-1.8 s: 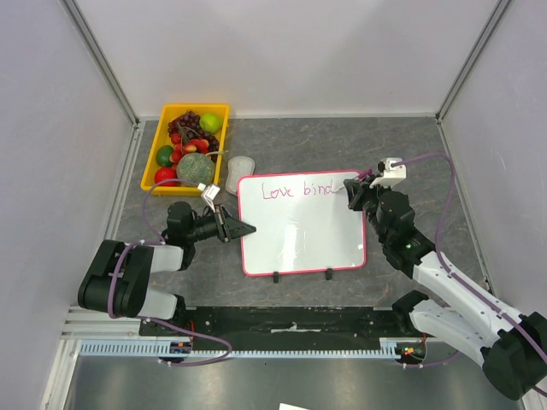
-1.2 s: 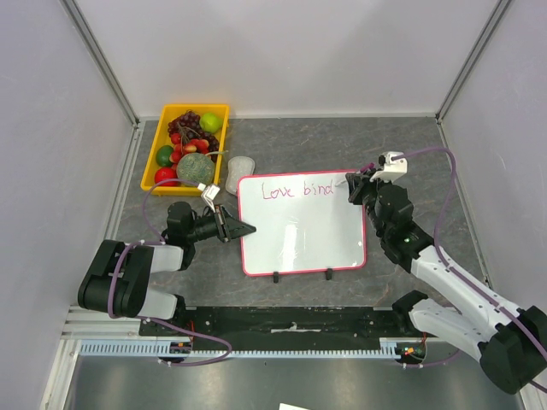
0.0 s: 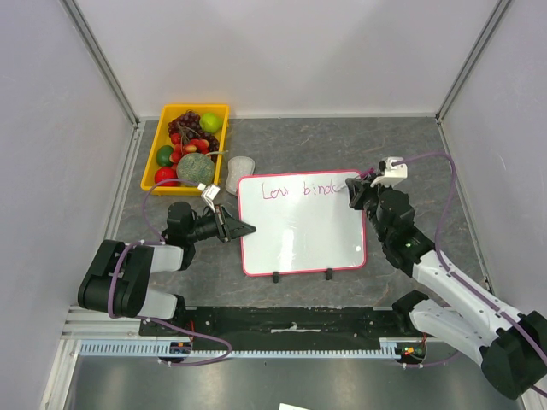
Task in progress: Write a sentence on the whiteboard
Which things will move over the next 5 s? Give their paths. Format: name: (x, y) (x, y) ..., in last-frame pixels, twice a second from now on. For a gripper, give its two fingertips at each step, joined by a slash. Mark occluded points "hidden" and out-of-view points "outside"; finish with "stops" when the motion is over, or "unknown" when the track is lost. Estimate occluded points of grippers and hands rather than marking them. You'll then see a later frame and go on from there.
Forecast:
white marker with magenta cap: (356, 180) (352, 182) (354, 183) (356, 185) (350, 190) (330, 198) (307, 200) (283, 201) (279, 203) (279, 205) (280, 208)
robot's right gripper: (352, 179)/(352, 179) (349, 181)/(349, 181) (351, 179)/(351, 179) (351, 184)/(351, 184) (348, 187)/(348, 187) (326, 198)/(326, 198) (297, 195)/(297, 195) (279, 200)/(279, 200) (275, 201)/(275, 201) (277, 203)/(277, 203) (276, 208)/(276, 208)

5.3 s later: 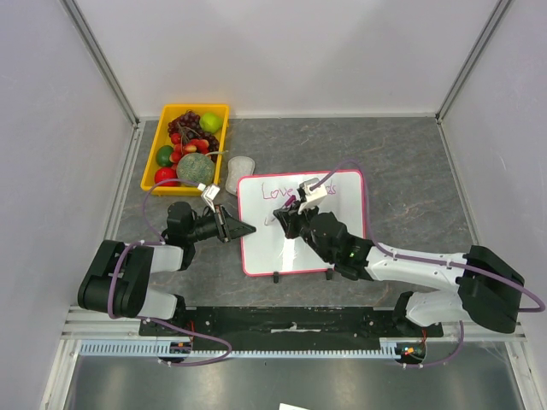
white marker with magenta cap: (281, 210) (283, 208) (285, 206) (287, 206) (289, 206) (291, 205) (293, 203) (293, 205) (295, 207) (300, 203) (307, 198)
robot's right gripper: (279, 209)/(279, 209) (282, 205)/(282, 205) (283, 203)/(283, 203) (282, 207)/(282, 207) (286, 209)/(286, 209) (288, 204)/(288, 204) (291, 201)/(291, 201) (288, 203)/(288, 203) (292, 206)/(292, 206) (289, 207)/(289, 207) (304, 195)/(304, 195)

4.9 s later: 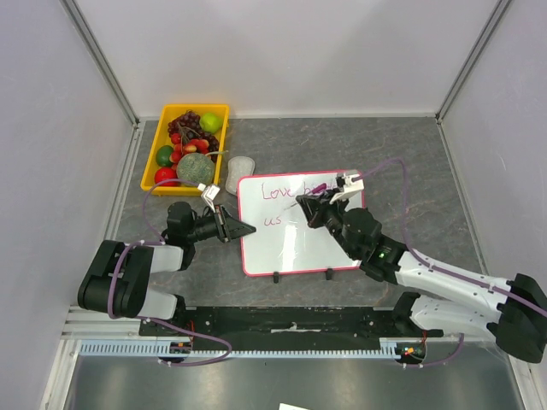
white marker with magenta cap: (305, 197) (320, 205) (319, 206) (319, 205) (316, 208) (319, 209) (320, 207) (320, 206) (321, 208) (326, 205) (330, 198)
robot's right gripper: (302, 195)/(302, 195) (316, 203)/(316, 203) (317, 204)/(317, 204) (315, 203)/(315, 203) (313, 207)/(313, 207) (316, 207)/(316, 207) (316, 204)/(316, 204) (317, 204)/(317, 204) (318, 206)/(318, 206) (322, 207)/(322, 207) (327, 195)/(327, 195)

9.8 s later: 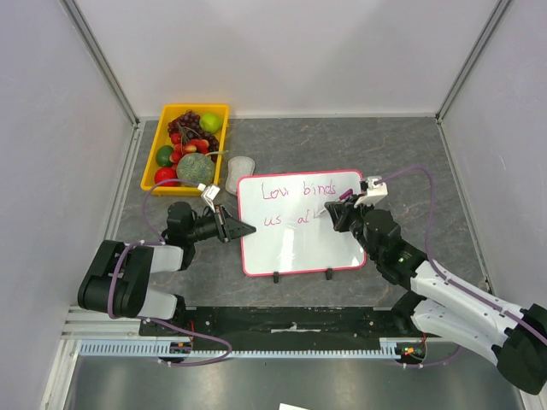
white marker with magenta cap: (333, 204) (335, 208) (337, 208) (343, 206) (346, 204) (343, 207) (343, 214) (341, 221) (343, 238) (346, 258) (348, 275)
robot's left gripper: (253, 228)/(254, 229) (253, 228)/(254, 229) (253, 228)/(254, 229) (253, 228)/(254, 229) (253, 228)/(254, 229) (253, 228)/(254, 228) (246, 226)/(255, 230) (243, 223)/(254, 228) (229, 218)/(244, 221) (224, 218)/(240, 220) (224, 219)/(240, 220)
robot's right gripper: (330, 203)/(330, 203) (331, 206)/(331, 206) (334, 207)/(334, 207) (340, 202)/(340, 202) (342, 203)/(342, 203) (339, 205)/(339, 205) (338, 213)/(338, 213) (337, 220)/(337, 220) (337, 235)/(337, 235) (340, 261)/(340, 261) (344, 278)/(344, 278)

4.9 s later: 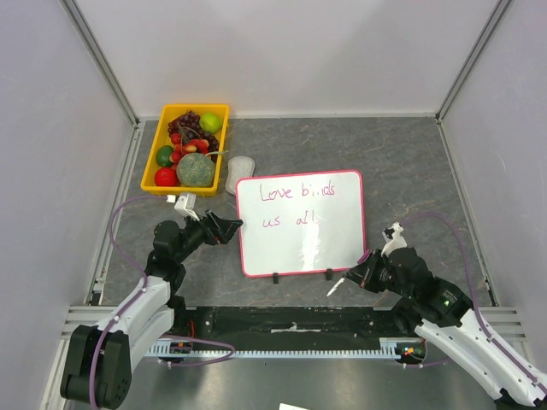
white marker with magenta cap: (349, 273) (347, 280) (345, 283) (344, 284) (342, 283) stops
robot's left gripper: (224, 219)/(240, 220) (224, 219)/(240, 220) (224, 219)/(240, 220) (224, 219)/(240, 221) (224, 219)/(240, 221) (224, 219)/(240, 221) (224, 219)/(241, 221) (225, 220)/(241, 222) (219, 220)/(236, 221) (207, 219)/(226, 215) (199, 216)/(219, 207)
robot's right gripper: (344, 276)/(344, 276) (343, 285)/(343, 285) (341, 287)/(341, 287) (339, 287)/(340, 288) (335, 279)/(346, 290) (336, 271)/(351, 285) (334, 257)/(356, 265) (335, 231)/(362, 230) (336, 221)/(366, 218) (334, 212)/(364, 208) (341, 200)/(372, 197)

